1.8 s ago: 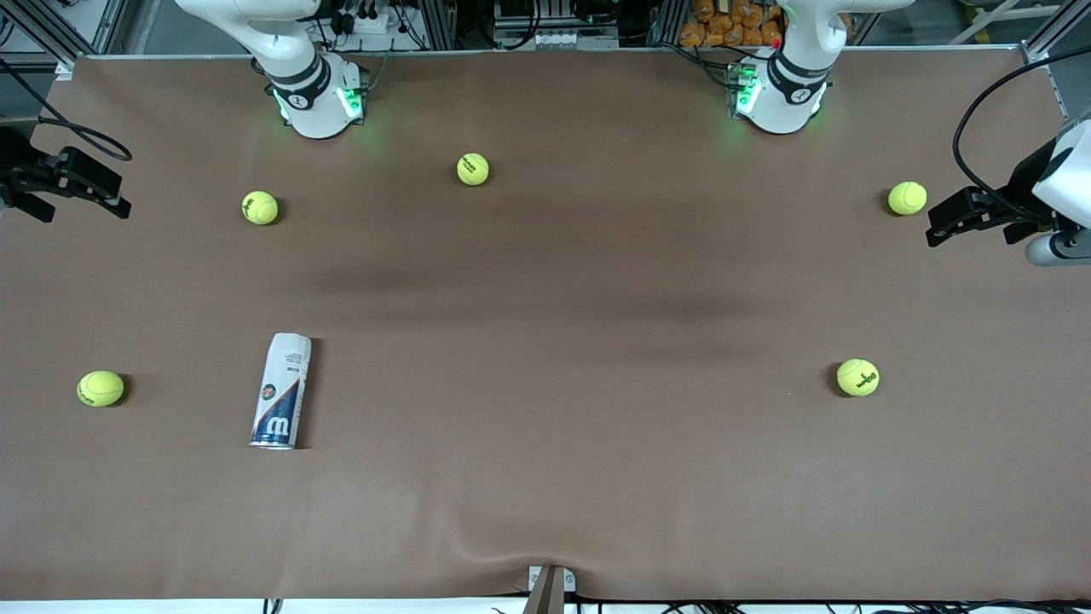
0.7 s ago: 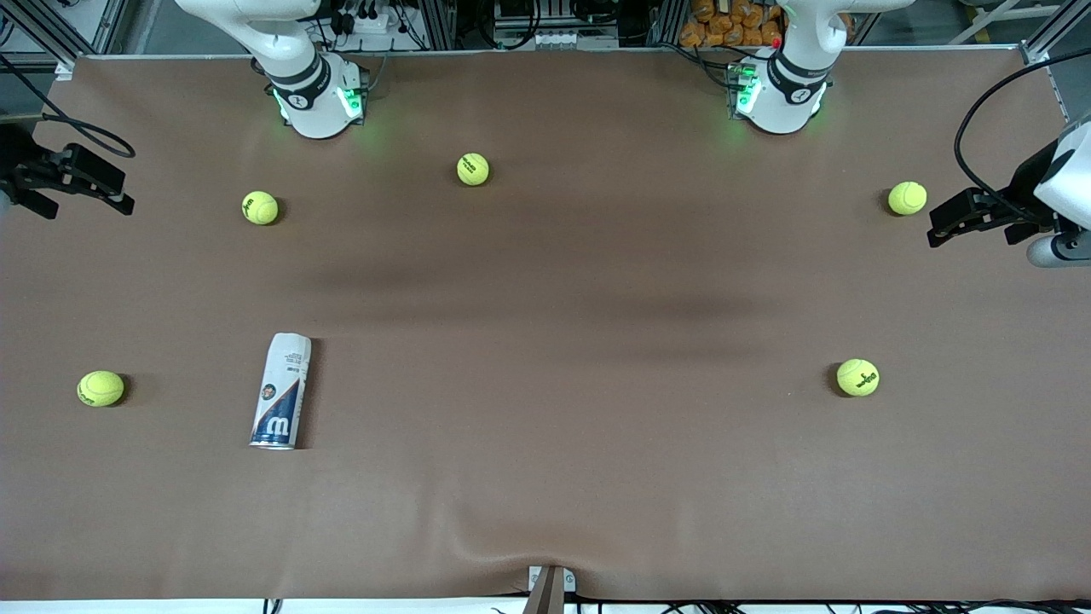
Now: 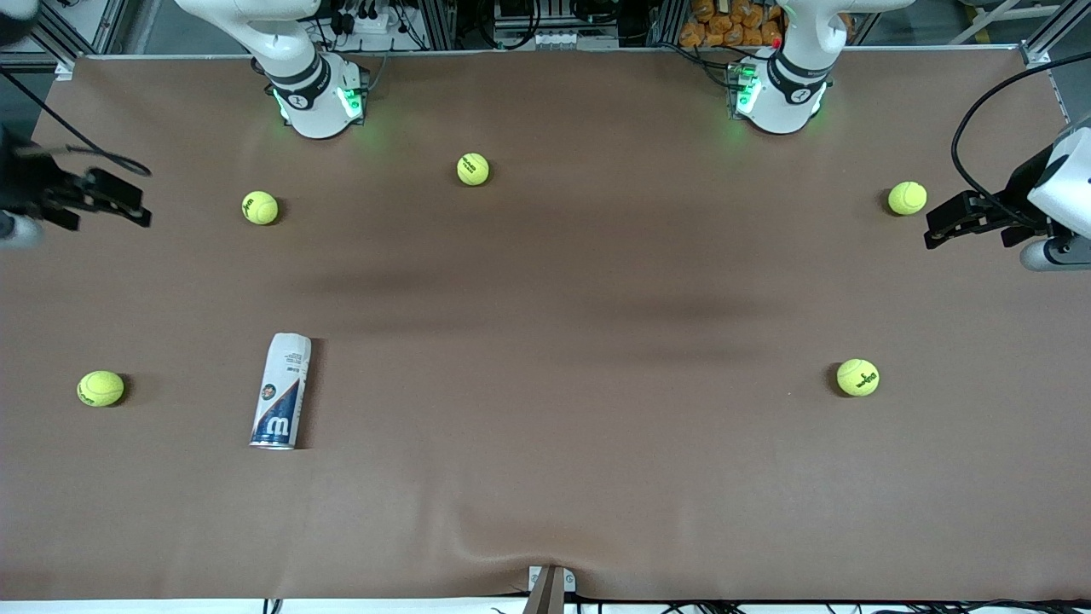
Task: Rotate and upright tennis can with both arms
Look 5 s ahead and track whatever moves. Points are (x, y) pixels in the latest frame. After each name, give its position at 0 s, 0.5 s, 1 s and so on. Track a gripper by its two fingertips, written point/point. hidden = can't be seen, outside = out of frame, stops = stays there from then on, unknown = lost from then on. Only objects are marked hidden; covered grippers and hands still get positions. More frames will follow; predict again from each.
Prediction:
white and blue tennis ball can: (281, 391) (281, 391) (281, 391) (281, 391) (281, 391) (281, 396) (365, 393) (468, 359) (538, 323) (560, 319) (565, 319)
robot's right gripper: (82, 224)/(148, 220) (177, 291)/(232, 285) (235, 343)/(283, 338) (254, 369)/(299, 365) (262, 382)/(306, 377) (271, 389)/(297, 385) (330, 391)/(357, 381) (462, 347)/(483, 328) (535, 331)/(543, 308) (553, 335)/(554, 307) (555, 336)/(556, 298)

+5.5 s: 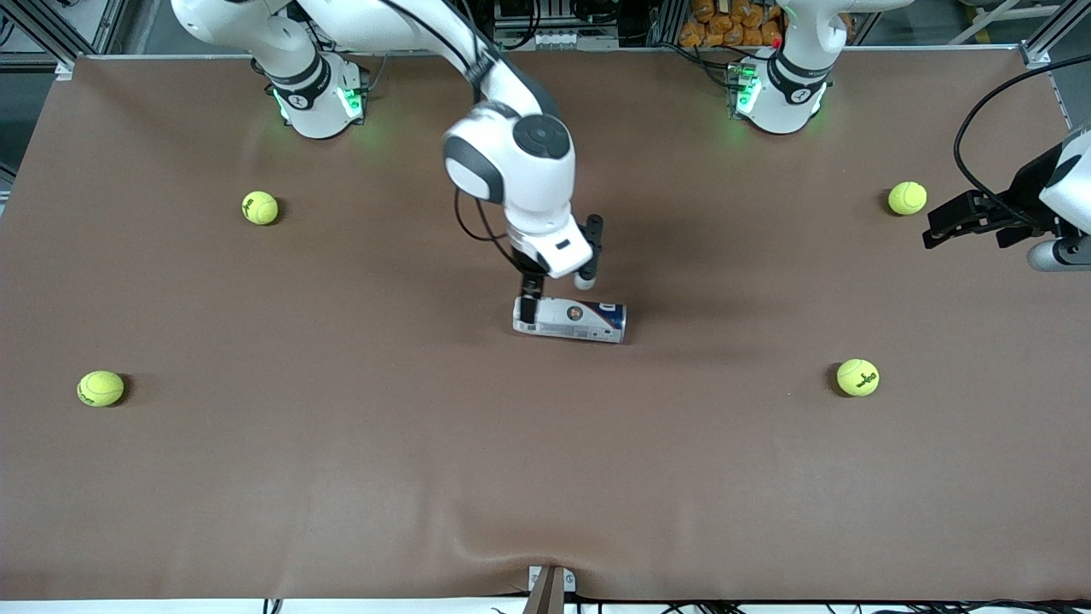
white and blue tennis ball can: (569, 319) (571, 312) (572, 299) stops
robot's left gripper: (928, 243)/(995, 241) (883, 257)/(926, 256) (830, 262)/(857, 263) (787, 261)/(805, 263) (725, 254)/(743, 266) (691, 272)/(703, 286) (646, 280)/(659, 292) (630, 289)/(641, 300) (617, 290)/(629, 300) (604, 291)/(612, 299) (604, 298)/(605, 299)
robot's right gripper: (526, 320)/(535, 279) (336, 365)/(381, 319) (13, 403)/(104, 364) outside/(65, 321) outside/(68, 243) (42, 200)/(109, 201) (44, 176)/(114, 177) (35, 193)/(106, 193) (53, 201)/(125, 199) stops

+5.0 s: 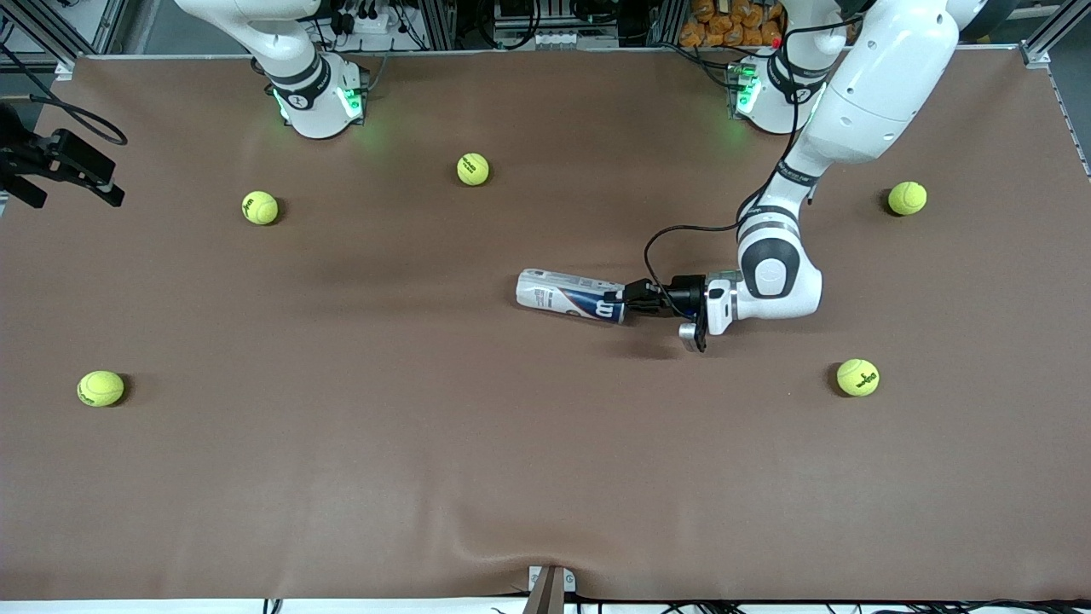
white and blue tennis ball can: (571, 295) (567, 295) (563, 295) (559, 287) (557, 265) stops
robot's left gripper: (604, 298)/(605, 299) (588, 302)/(589, 303) (570, 293)/(572, 294) (553, 278)/(556, 278) (541, 248)/(544, 247) (536, 257)/(539, 256) (539, 264)/(542, 263) (540, 265)/(542, 264) (538, 266)/(544, 264) (530, 268)/(549, 262) (514, 264)/(557, 250)

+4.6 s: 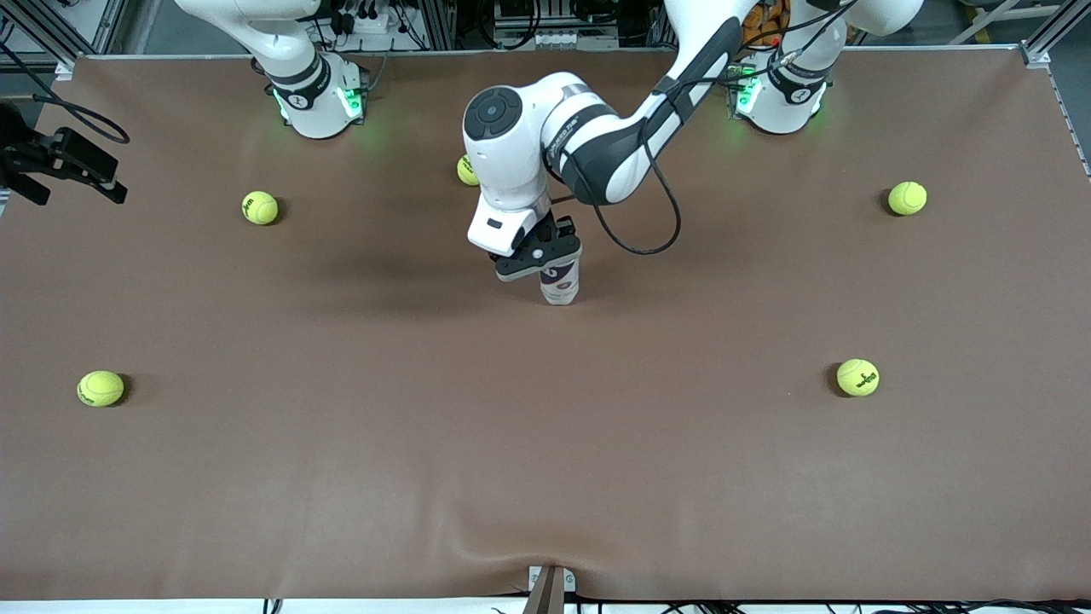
robot's left gripper: (525, 269)/(551, 260) (513, 262)/(563, 244) (547, 278)/(600, 256) (632, 303)/(691, 282) (727, 338)/(789, 322) (826, 330)/(892, 320) (882, 288)/(952, 281) (888, 227)/(956, 218) (932, 230)/(1001, 222) stops

